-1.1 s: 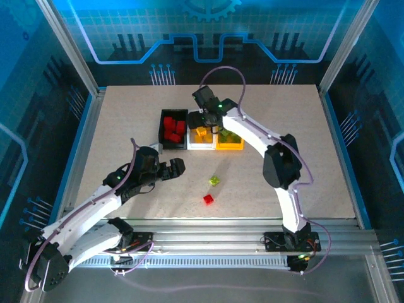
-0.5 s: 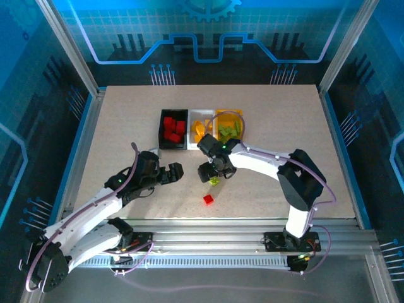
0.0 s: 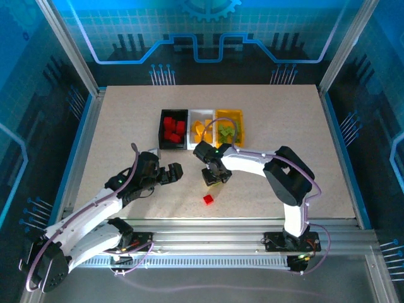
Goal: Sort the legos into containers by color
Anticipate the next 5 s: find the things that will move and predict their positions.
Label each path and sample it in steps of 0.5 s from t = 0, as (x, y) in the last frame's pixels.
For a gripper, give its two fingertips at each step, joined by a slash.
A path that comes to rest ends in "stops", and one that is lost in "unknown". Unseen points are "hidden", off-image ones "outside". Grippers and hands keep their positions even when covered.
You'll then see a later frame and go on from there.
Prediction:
green lego brick: (214, 181) hidden (229, 129) hidden (229, 129) (229, 129) (229, 129) hidden hidden hidden hidden
robot's left gripper: (159, 174)/(179, 169) (159, 174)/(179, 169) (159, 173)/(178, 168) (158, 173)/(177, 168) (154, 169)/(173, 163) (154, 169)/(173, 163) (152, 169)/(172, 163) (148, 173)/(167, 166) (147, 175)/(166, 167) (149, 159)/(169, 153) (129, 141)/(151, 135)
robot's right gripper: (211, 181)/(220, 178) (217, 160)/(225, 157) (226, 122)/(234, 122) (223, 126)/(240, 126) (204, 185)/(222, 177) (203, 204)/(215, 196) (204, 187)/(211, 183) (176, 135)/(183, 133) (166, 133)/(181, 129) (193, 130)/(214, 126) (233, 139)/(255, 141)

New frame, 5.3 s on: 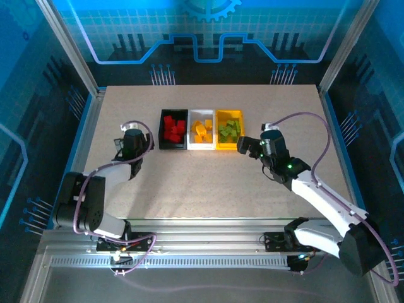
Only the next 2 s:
robot's left gripper: (123, 139)/(145, 135) (128, 145)/(149, 143) (128, 141)/(149, 139) stops
robot's right gripper: (243, 139)/(265, 143) (256, 139)/(278, 146) (272, 141)/(296, 143) (264, 144)/(286, 142) (263, 141)/(285, 140)

